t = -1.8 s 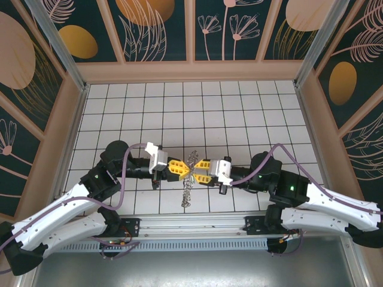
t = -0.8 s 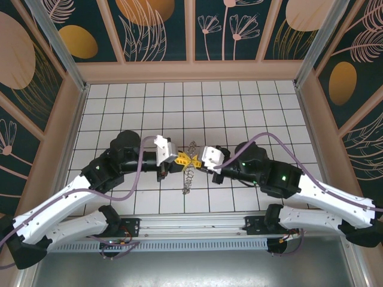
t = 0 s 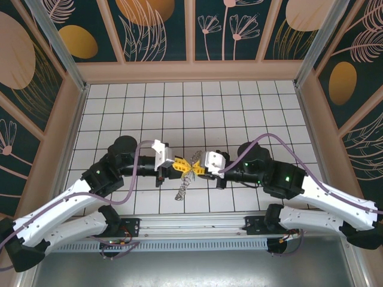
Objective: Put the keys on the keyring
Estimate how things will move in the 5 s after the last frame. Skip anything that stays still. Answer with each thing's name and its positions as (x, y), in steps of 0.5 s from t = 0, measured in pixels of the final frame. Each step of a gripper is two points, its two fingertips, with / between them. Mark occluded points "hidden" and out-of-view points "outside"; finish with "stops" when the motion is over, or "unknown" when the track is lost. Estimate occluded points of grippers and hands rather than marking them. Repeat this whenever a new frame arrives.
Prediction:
robot's right gripper: (194, 169)/(194, 169) (193, 170)/(193, 170) (193, 162)/(193, 162) (194, 166)/(194, 166) (196, 165)/(196, 165) (196, 165)/(196, 165) (195, 166)/(195, 166) (192, 169)/(193, 166) (192, 168)/(193, 166) (194, 168)/(195, 167) (198, 172)/(200, 163)

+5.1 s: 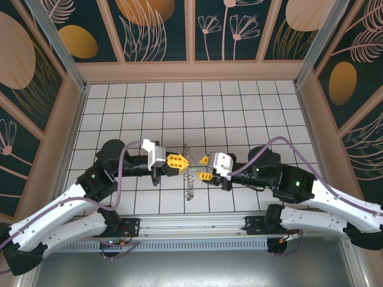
robot's right gripper: (198, 173)/(200, 164) (193, 171)/(194, 164) (192, 168)/(193, 164) (194, 166)/(194, 165) (192, 163)/(192, 163) (191, 163)/(191, 163) (191, 163)/(191, 163) (189, 163)/(189, 163) (195, 164)/(197, 156) (196, 175)/(198, 166) (192, 172)/(193, 164)

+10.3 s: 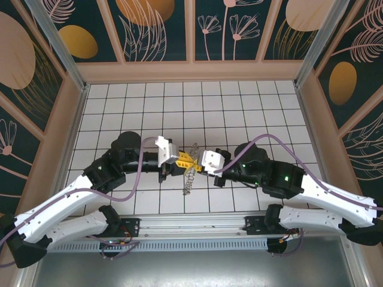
metal keyring plate with small rings: (190, 169) (190, 178) (188, 175) (187, 172) (187, 171) (183, 175) (182, 178) (190, 176) (189, 172) stops
robot's right gripper: (194, 165)/(194, 165) (194, 166)/(194, 166) (195, 167)/(196, 163) (195, 168)/(196, 163) (193, 165)/(194, 164) (192, 164)/(192, 164) (189, 165)/(189, 165) (192, 164)/(192, 164) (196, 160)/(196, 160) (194, 163)/(196, 155) (195, 175)/(198, 163)

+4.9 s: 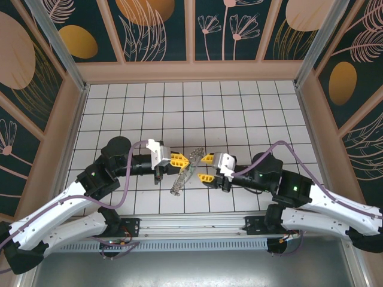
metal keyring plate with small rings: (188, 172) (186, 168) (188, 161) (189, 157) (187, 165) (189, 172) (184, 145) (174, 131) (173, 132) (190, 141) (200, 152)
robot's left gripper: (188, 162)/(188, 162) (188, 161)/(188, 161) (188, 161)/(188, 161) (188, 160)/(188, 160) (186, 157)/(186, 157) (178, 155)/(182, 165) (160, 144)/(168, 152) (150, 149)/(160, 154) (141, 149)/(152, 153) (147, 151)/(157, 155) (148, 151)/(158, 155)
robot's right gripper: (198, 174)/(201, 162) (191, 175)/(195, 162) (188, 170)/(190, 163) (189, 164)/(189, 164) (193, 161)/(193, 161) (190, 155)/(190, 155) (190, 131)/(190, 131) (177, 121)/(177, 121) (175, 126)/(175, 126) (202, 145)/(202, 145) (210, 164)/(210, 164)

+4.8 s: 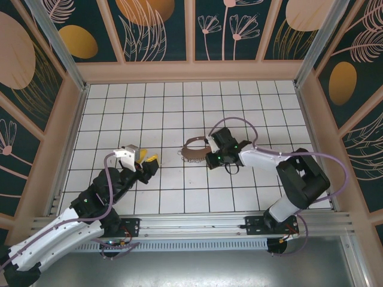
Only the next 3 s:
robot's left gripper: (147, 151)/(157, 155) (149, 151)/(159, 156) (150, 150)/(169, 159) (124, 139)/(148, 139) (106, 137)/(129, 132) (96, 130)/(118, 124) (100, 134)/(121, 129)
robot's right gripper: (208, 160)/(208, 160) (209, 173)/(211, 172) (204, 159)/(214, 156) (241, 123)/(263, 123) (254, 133)/(275, 134) (258, 129)/(279, 131) (259, 127)/(280, 131)

